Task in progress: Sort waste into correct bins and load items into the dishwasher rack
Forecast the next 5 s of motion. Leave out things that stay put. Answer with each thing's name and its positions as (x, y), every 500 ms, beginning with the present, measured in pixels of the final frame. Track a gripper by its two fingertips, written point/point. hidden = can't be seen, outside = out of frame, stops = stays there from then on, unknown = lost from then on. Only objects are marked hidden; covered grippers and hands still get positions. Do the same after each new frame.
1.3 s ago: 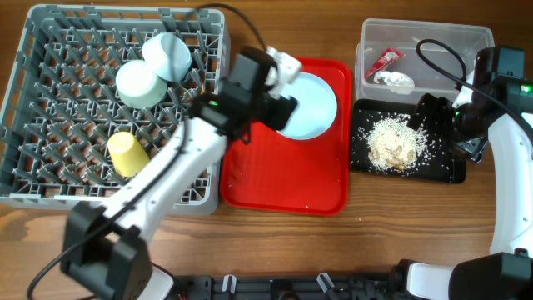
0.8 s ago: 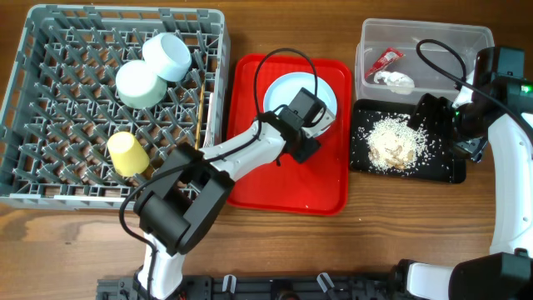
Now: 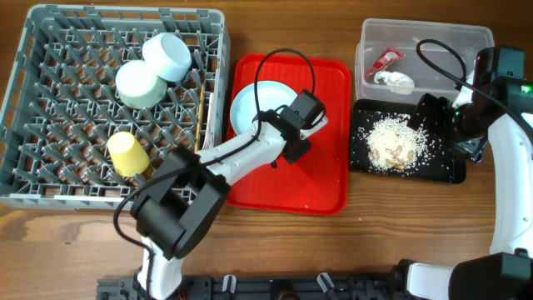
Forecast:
light blue plate: (266, 114) (247, 95) (222, 73) (208, 81) (179, 86) (178, 86) (181, 83) (188, 76) (209, 87) stops
robot's left gripper: (291, 140)/(291, 140) (270, 84)/(270, 84) (238, 63)/(238, 63) (214, 65)/(221, 64) (175, 61)/(206, 52) (115, 83)/(156, 65) (127, 88)/(127, 87) (175, 67)/(175, 67) (212, 66)/(212, 66) (189, 76)/(196, 74) (152, 133)/(195, 123)
robot's right gripper: (409, 124)/(450, 147) (409, 124)/(450, 147) (409, 124)/(450, 147) (409, 124)/(450, 147) (405, 117)/(443, 139) (402, 113)/(439, 135) (402, 114)/(439, 136) (402, 114)/(439, 136) (401, 114)/(439, 136) (388, 99)/(426, 113) (359, 92)/(398, 98)

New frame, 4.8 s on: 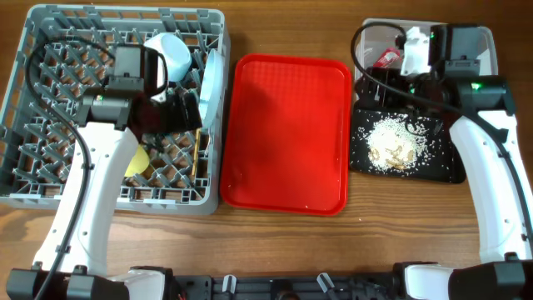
robot's left gripper: (154, 123)/(197, 113) (143, 149)/(190, 142) (135, 177)/(182, 172) (136, 187)/(183, 182) (137, 189)/(183, 184) (137, 189)/(183, 183) (137, 189)/(183, 183) (134, 189)/(181, 183) (132, 165)/(174, 159) (140, 159)/(183, 159) (140, 159)/(183, 159)
robot's right gripper: (357, 84)/(397, 87) (364, 115)/(405, 120) (373, 133)/(417, 137) (364, 136)/(404, 142) (382, 125)/(432, 118) (374, 151)/(423, 141) (366, 158)/(411, 149) stops

